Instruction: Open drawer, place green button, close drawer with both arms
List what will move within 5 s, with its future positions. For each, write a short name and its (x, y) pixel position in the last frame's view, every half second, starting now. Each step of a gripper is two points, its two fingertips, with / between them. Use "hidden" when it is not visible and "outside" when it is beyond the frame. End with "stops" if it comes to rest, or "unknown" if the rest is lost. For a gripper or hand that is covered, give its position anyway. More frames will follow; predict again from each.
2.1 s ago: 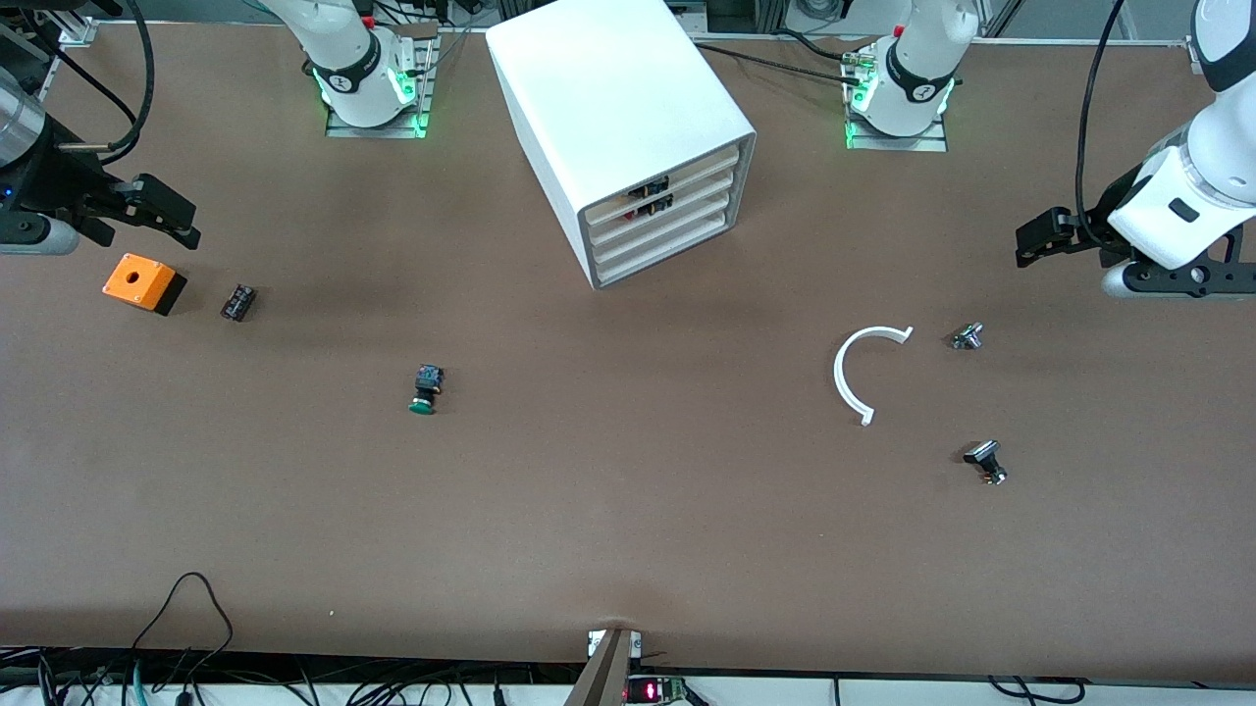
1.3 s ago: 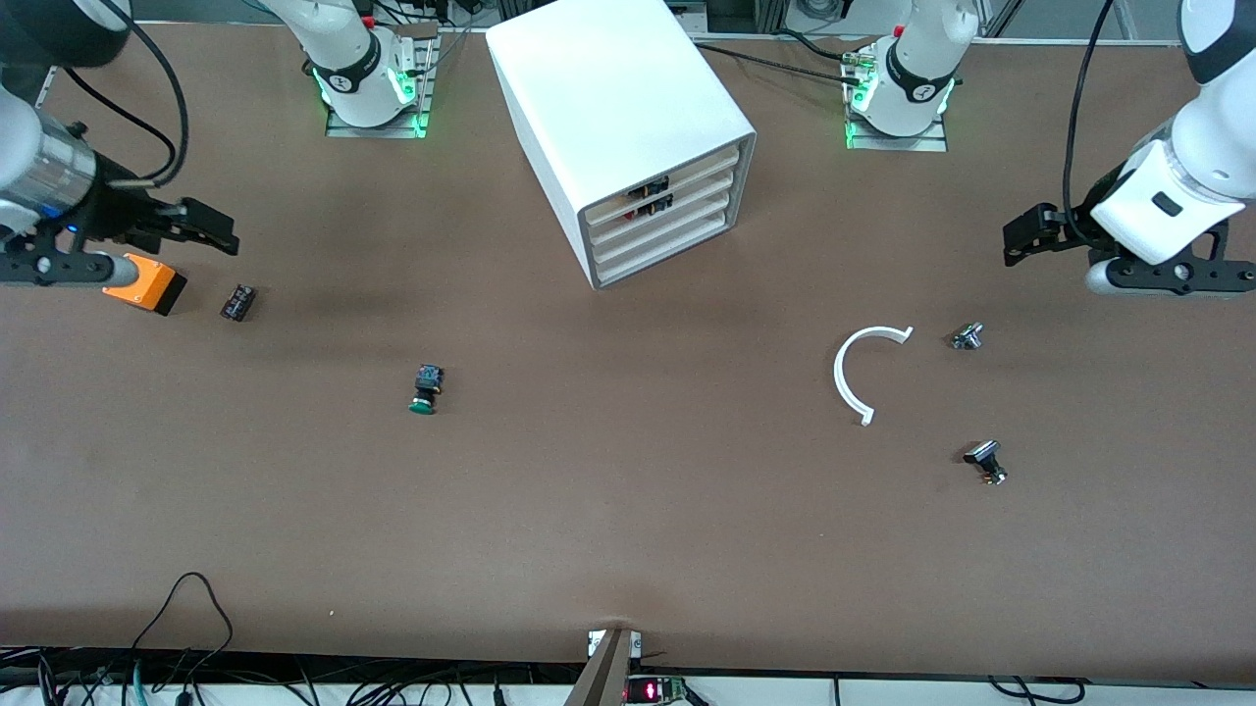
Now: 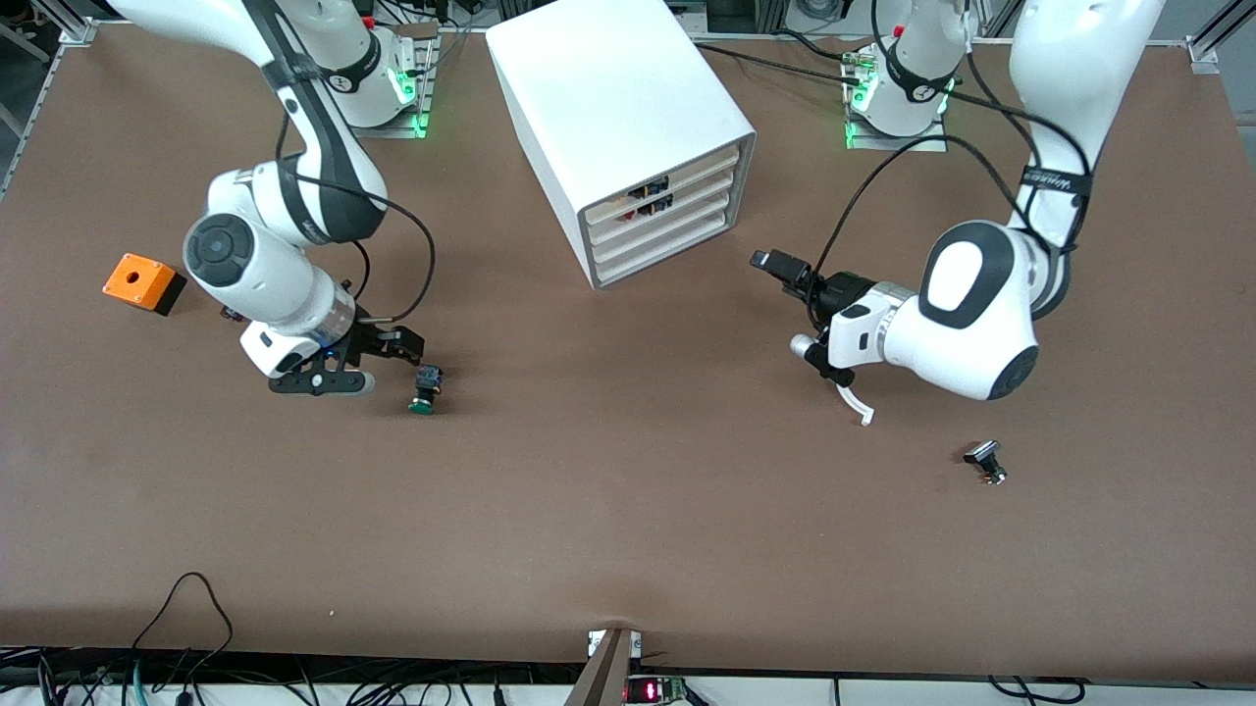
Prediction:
green button: (426, 388) (426, 388) (426, 388) (416, 390) (406, 392) (395, 394) (448, 379) (551, 356) (637, 326) (677, 307) (685, 302)
white drawer: (648, 212) (648, 212) (648, 212) (648, 213) (649, 214) (650, 216) (669, 246) (681, 266) stops
robot's left gripper: (753, 259)/(782, 285) (719, 257)/(728, 276) (683, 242)/(689, 256) (680, 229)/(684, 242) (670, 220)/(671, 225) (676, 232)/(676, 236) (699, 272)/(700, 277) (713, 303)/(714, 307) (724, 309)/(728, 328) (742, 302)/(757, 323) (786, 307)/(818, 324)
robot's right gripper: (359, 362)/(414, 361) (398, 377)/(449, 375) (408, 384)/(454, 382) (420, 387)/(442, 386) (410, 386)/(432, 387) (393, 377)/(418, 382) (448, 356)/(473, 368) (559, 335)/(581, 352) (648, 311)/(666, 330) (686, 295)/(701, 313) (689, 292)/(702, 310)

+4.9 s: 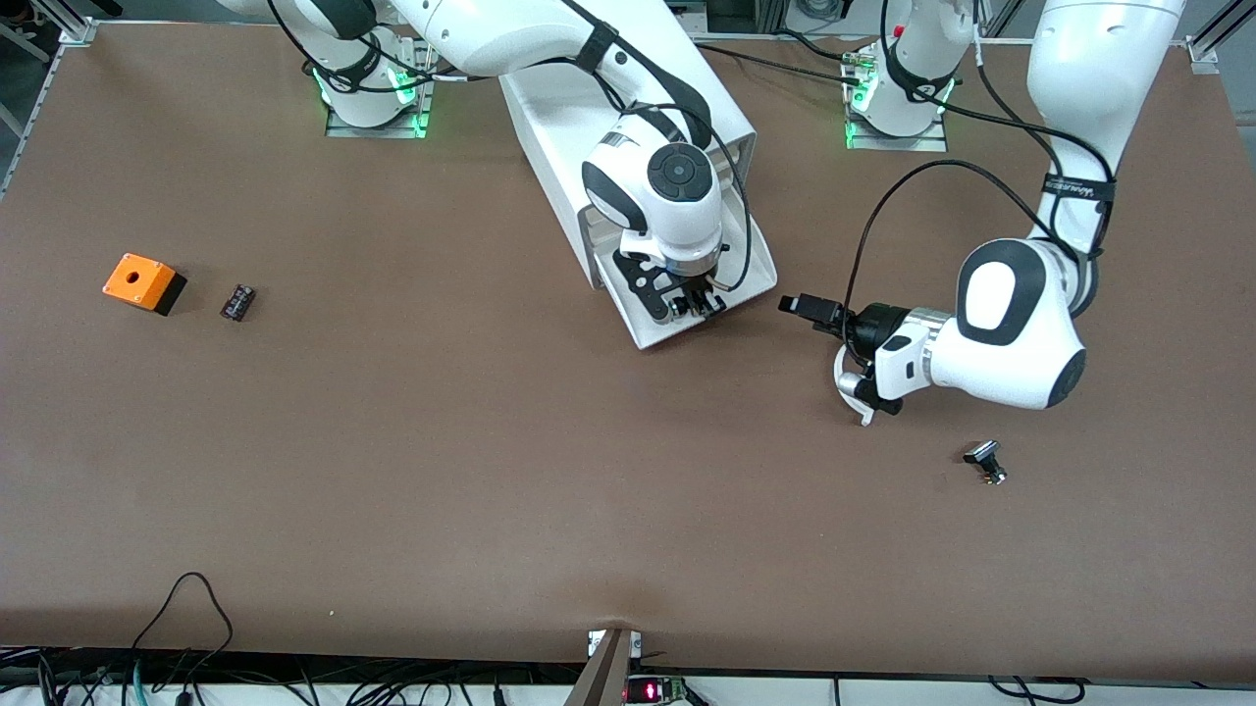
green button: (685, 302) (687, 304) (687, 304) (687, 304) (681, 298) (663, 269) (650, 243) (645, 234) stops
white drawer: (683, 269) (683, 269) (683, 269) (683, 269) (678, 262) (662, 237) (652, 218) stops
robot's left gripper: (780, 304)/(810, 322) (810, 326)/(856, 333) (810, 343)/(866, 335) (731, 367)/(779, 347) (685, 338)/(731, 321) (664, 296)/(711, 282) (652, 264)/(699, 249) (649, 255)/(695, 240) (645, 250)/(692, 236) (665, 273)/(715, 258) (758, 311)/(819, 304)
robot's right gripper: (689, 292)/(703, 310) (680, 281)/(708, 321) (624, 314)/(665, 354) (479, 353)/(539, 379) (318, 390)/(387, 403) (226, 368)/(296, 375) (180, 326)/(252, 335) (147, 304)/(218, 314) (137, 283)/(211, 294) stops

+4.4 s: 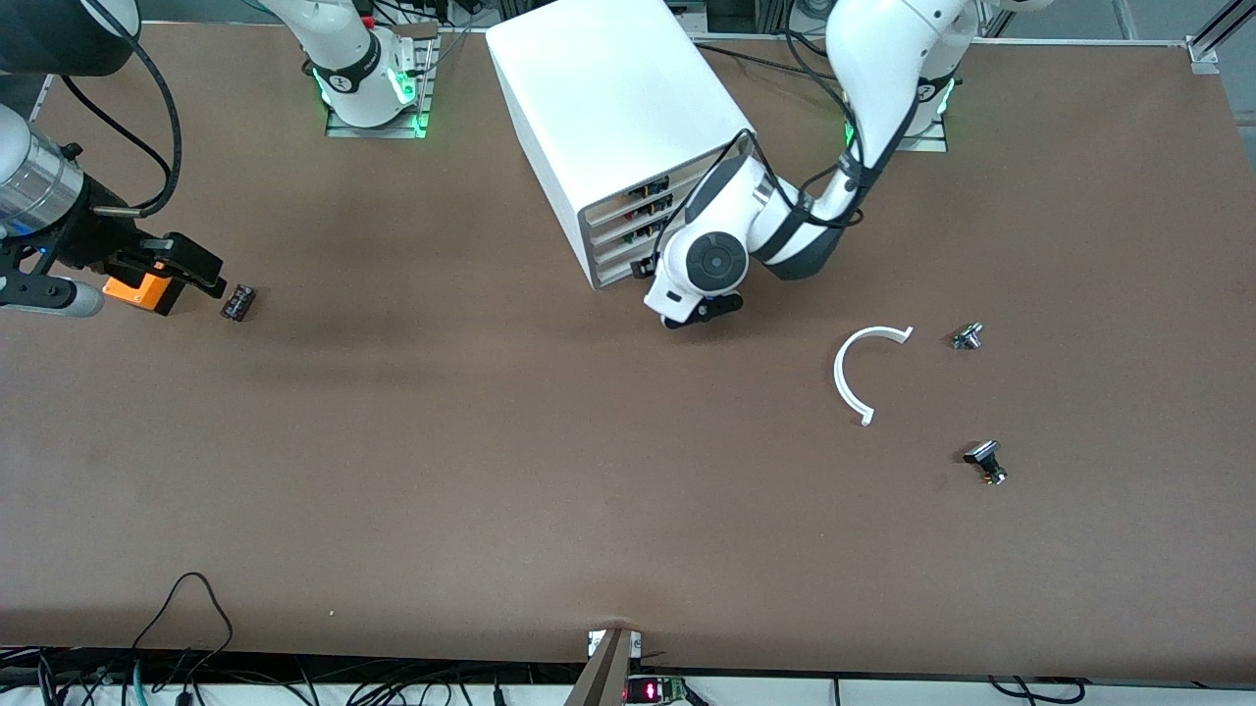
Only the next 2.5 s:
robot's left gripper: (648, 264)/(696, 249) (732, 302)/(789, 291) (849, 326)/(916, 328) (984, 297)/(1063, 306) (1016, 262)/(1094, 266) (1035, 256)/(1114, 265)

